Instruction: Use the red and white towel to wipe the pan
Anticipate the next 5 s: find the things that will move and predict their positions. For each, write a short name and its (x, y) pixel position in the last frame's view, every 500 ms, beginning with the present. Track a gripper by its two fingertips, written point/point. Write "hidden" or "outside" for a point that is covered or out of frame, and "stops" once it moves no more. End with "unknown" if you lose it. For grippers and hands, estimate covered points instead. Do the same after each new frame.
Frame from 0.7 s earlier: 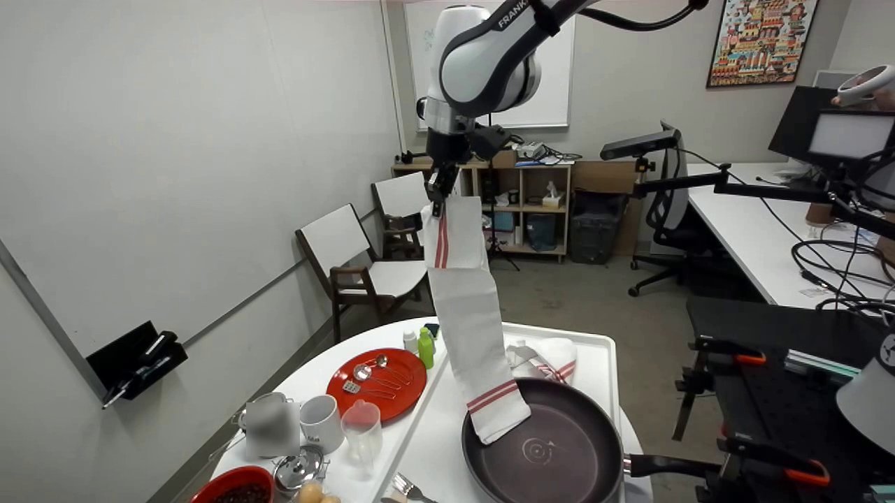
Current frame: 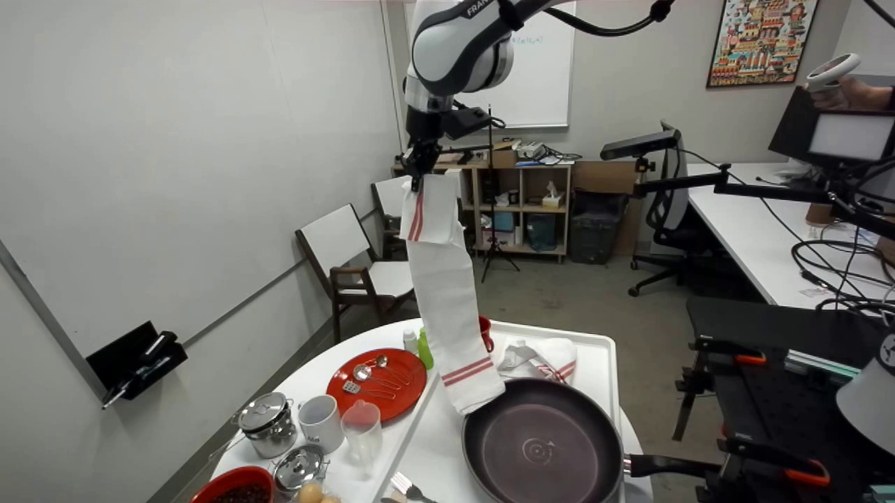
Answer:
white towel with red stripes: (445, 292) (436, 287) (428, 283) (447, 299) (471, 319) (493, 338) (488, 351) (480, 353) (473, 357) (475, 377) (475, 377)
gripper: (418, 191)/(417, 192) (411, 181)/(410, 181) (411, 198)/(410, 198) (439, 223)/(439, 223) (486, 262)/(486, 262) (486, 290)/(486, 291) (473, 314)/(472, 315) (465, 316)/(465, 316) (456, 318)/(456, 319) (461, 364)/(461, 365) (470, 361)/(469, 362)

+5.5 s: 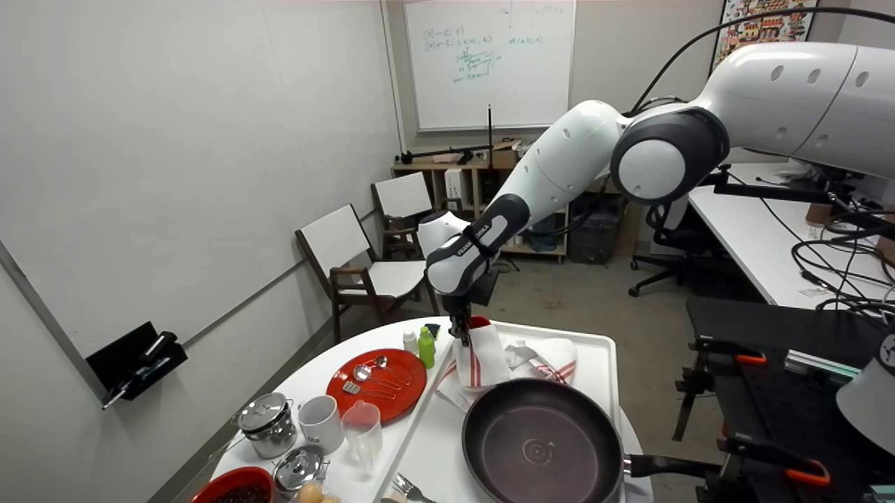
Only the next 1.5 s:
gripper: (469, 342)/(468, 343) (468, 350)/(465, 359) (468, 343)/(461, 365) (468, 342)/(461, 365)

